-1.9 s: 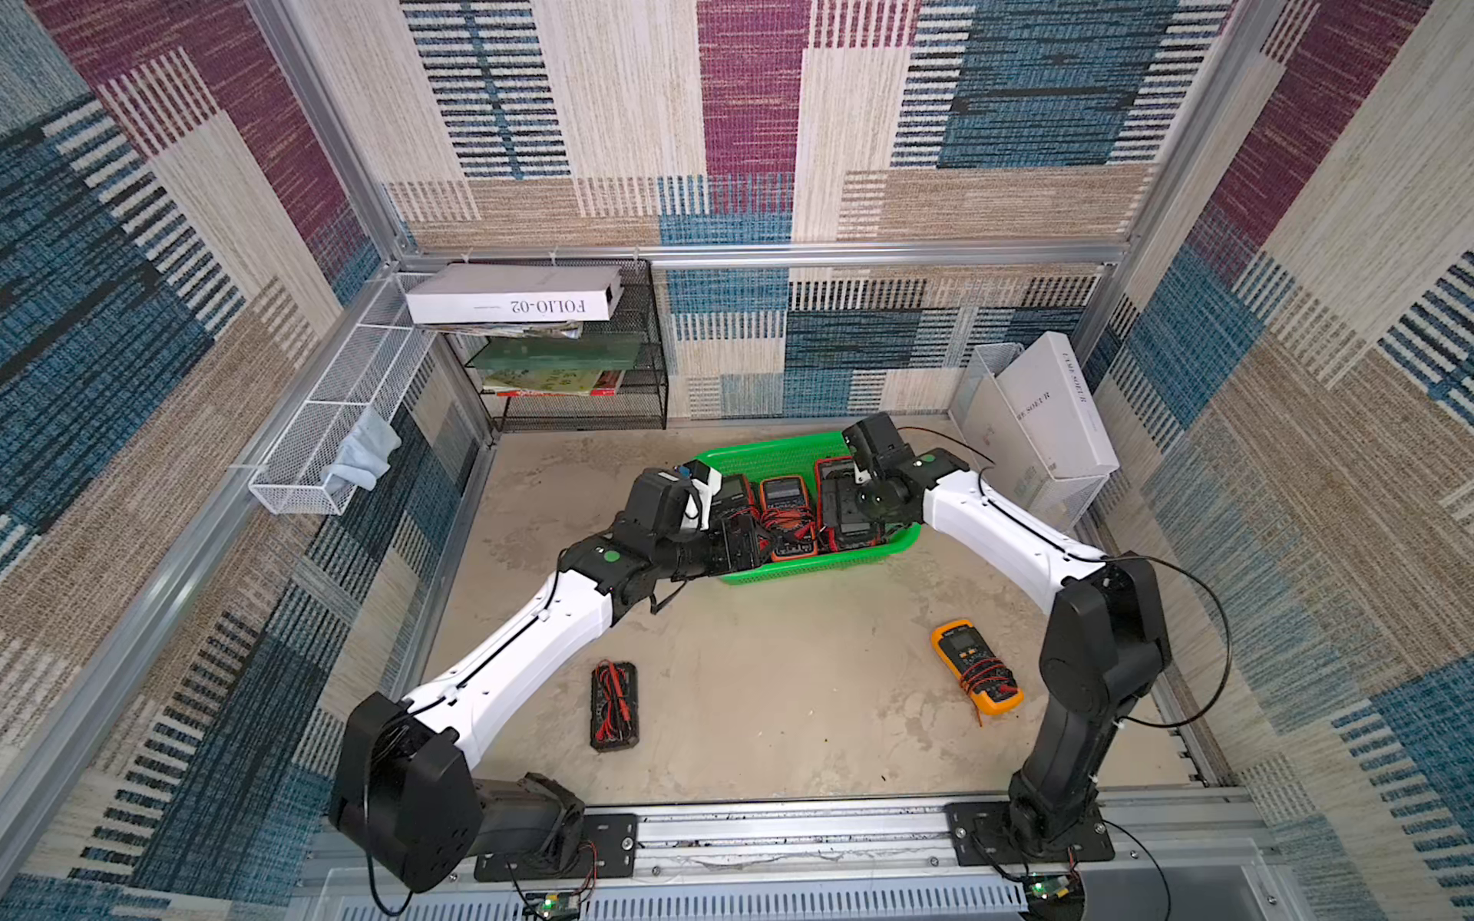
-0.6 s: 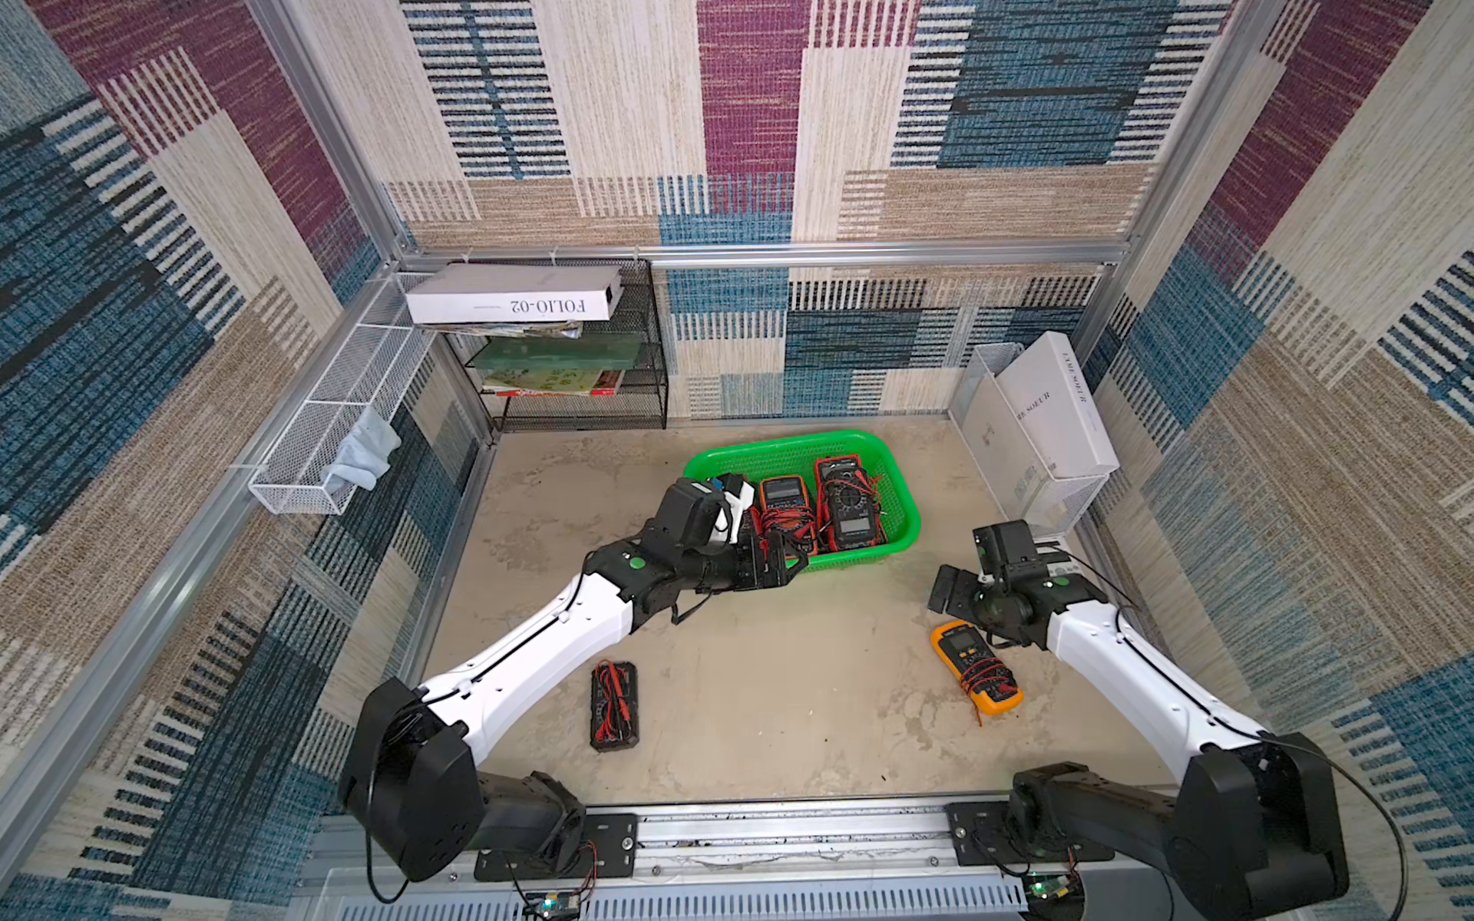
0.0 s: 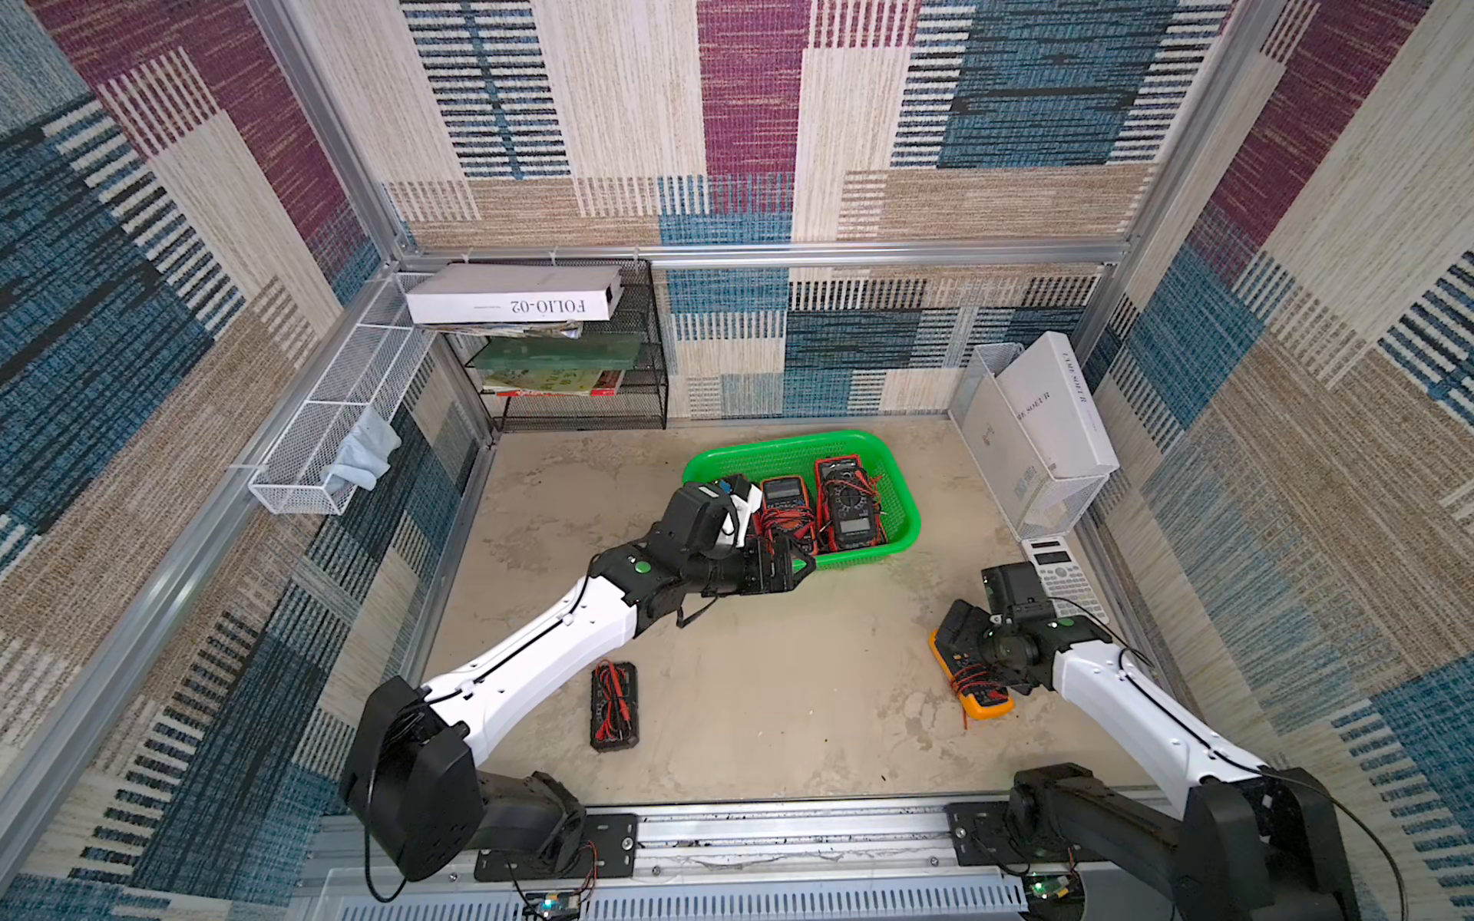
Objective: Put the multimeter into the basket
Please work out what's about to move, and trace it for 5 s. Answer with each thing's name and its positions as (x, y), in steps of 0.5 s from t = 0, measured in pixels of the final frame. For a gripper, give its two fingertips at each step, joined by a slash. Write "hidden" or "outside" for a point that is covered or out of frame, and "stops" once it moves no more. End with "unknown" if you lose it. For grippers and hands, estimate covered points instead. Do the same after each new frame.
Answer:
orange multimeter: (972, 670) (953, 676) (934, 682) (920, 670) (909, 647) (880, 595) (843, 544) (799, 508) (789, 502) stops
robot's left gripper: (764, 572)/(814, 565) (764, 575)/(814, 570) (765, 577)/(815, 571) (763, 577)/(814, 573) (752, 576)/(804, 571) (734, 562)/(787, 555) (707, 550)/(760, 540) (664, 544)/(720, 531) (638, 548)/(695, 533) (628, 553)/(685, 537) (621, 562)/(679, 545)
robot's right gripper: (943, 631)/(994, 665) (914, 642)/(962, 678) (885, 671)/(938, 701) (897, 672)/(935, 693) (884, 643)/(923, 661) (855, 591)/(896, 599) (816, 547)/(857, 547) (771, 510)/(811, 504) stops

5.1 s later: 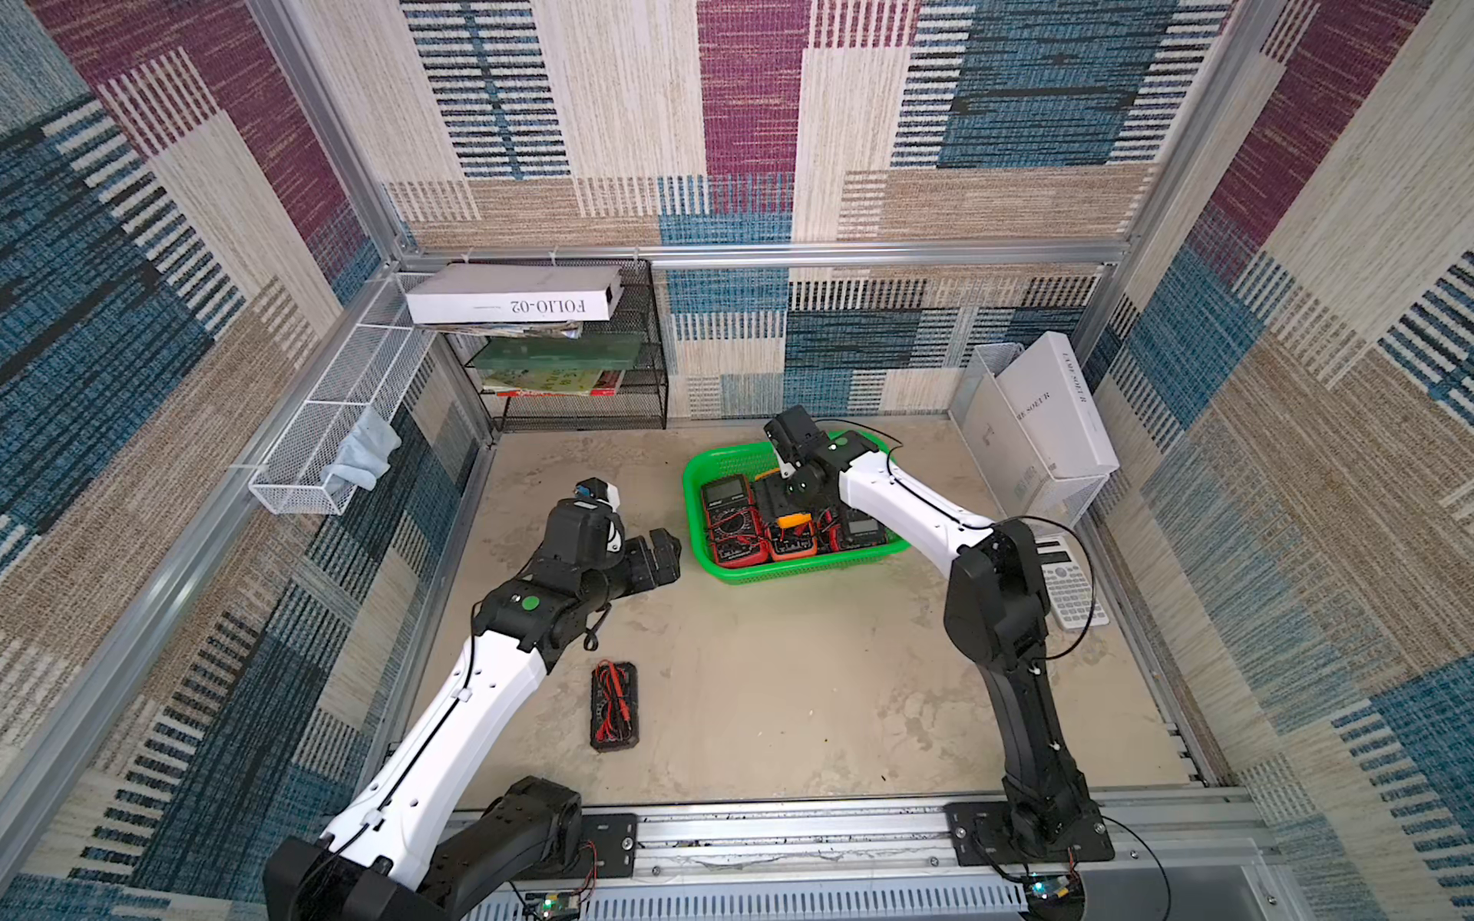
small black multimeter with red leads: (615, 705) (615, 705) (615, 705) (615, 705) (615, 705) (615, 705) (613, 707) (611, 705) (623, 706) (648, 693) (674, 643)
robot's left gripper: (621, 561)/(678, 545) (617, 566)/(675, 549) (608, 578)/(667, 559) (581, 612)/(641, 586) (535, 618)/(591, 579) (514, 626)/(560, 576) (511, 635)/(549, 580) (514, 640)/(551, 584) (518, 639)/(554, 583) (529, 636)/(563, 581) (550, 619)/(577, 565)
robot's right gripper: (763, 508)/(809, 499) (759, 502)/(811, 493) (739, 496)/(792, 484) (691, 565)/(745, 546) (652, 637)/(708, 615) (601, 674)/(660, 652) (589, 706)/(648, 683) (587, 708)/(645, 685) (601, 702)/(641, 686) (623, 692)/(663, 674) (649, 643)/(690, 628)

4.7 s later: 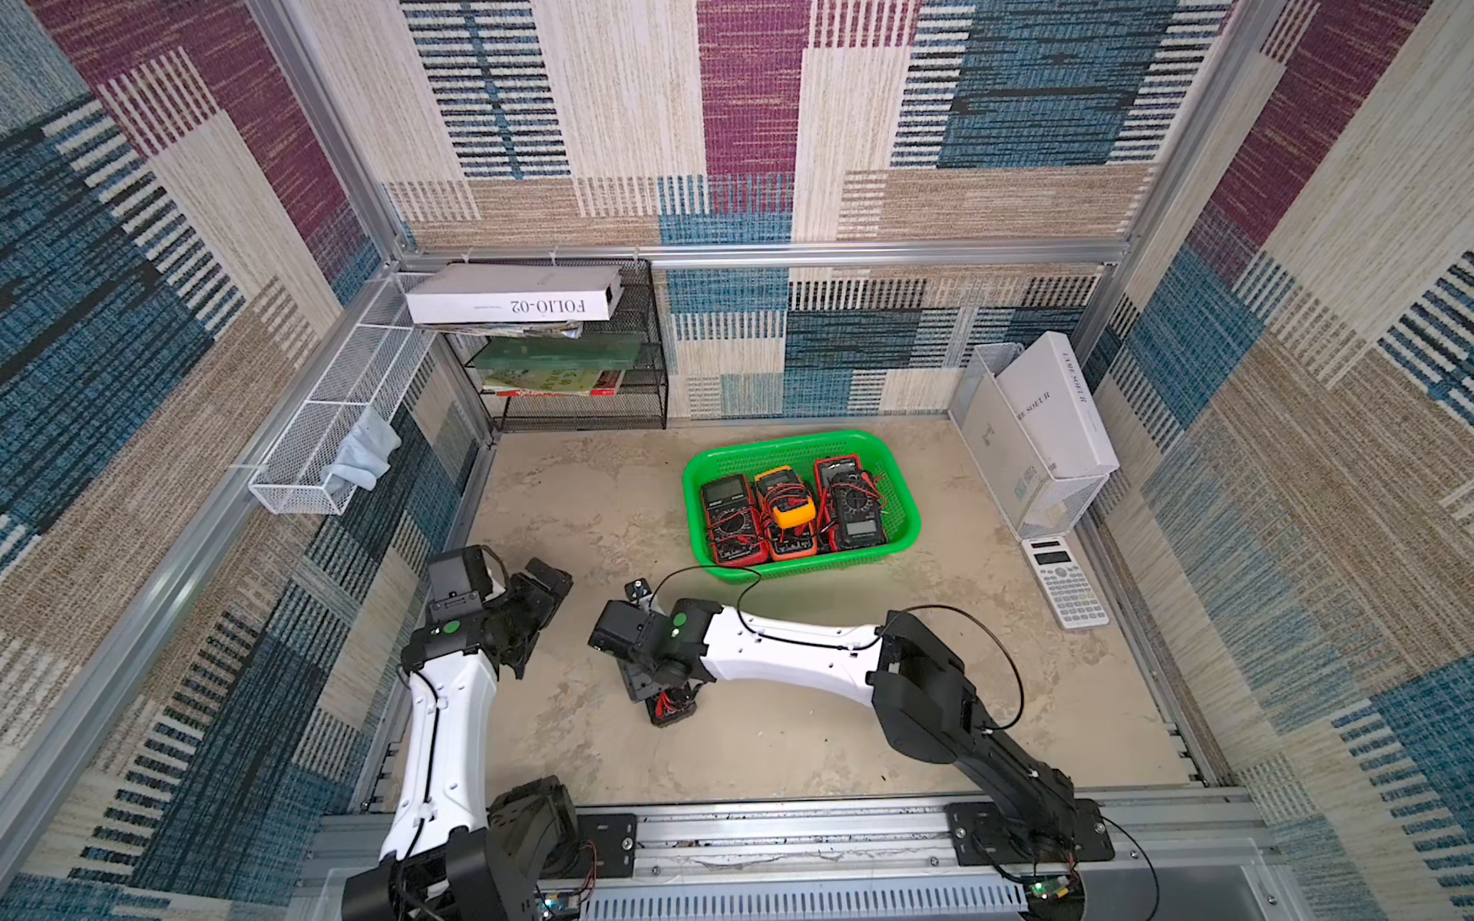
small black multimeter with red leads: (659, 684) (684, 616) (707, 556) (720, 529) (728, 504) stops
robot's left gripper: (537, 631)/(568, 577) (559, 613)/(584, 559) (587, 594)/(607, 541) (610, 564)/(635, 517) (620, 548)/(649, 506) (625, 551)/(657, 510) (625, 555)/(659, 514) (606, 531)/(645, 494) (548, 513)/(604, 487) (538, 518)/(605, 513) (546, 550)/(609, 553)
robot's right gripper: (637, 677)/(677, 660) (659, 614)/(700, 601) (686, 538)/(726, 530) (708, 506)/(745, 500) (714, 499)/(750, 493) (710, 500)/(746, 495) (702, 500)/(749, 493) (697, 462)/(753, 457) (782, 425)/(843, 422) (949, 443)/(1007, 453) (988, 520)/(1046, 531)

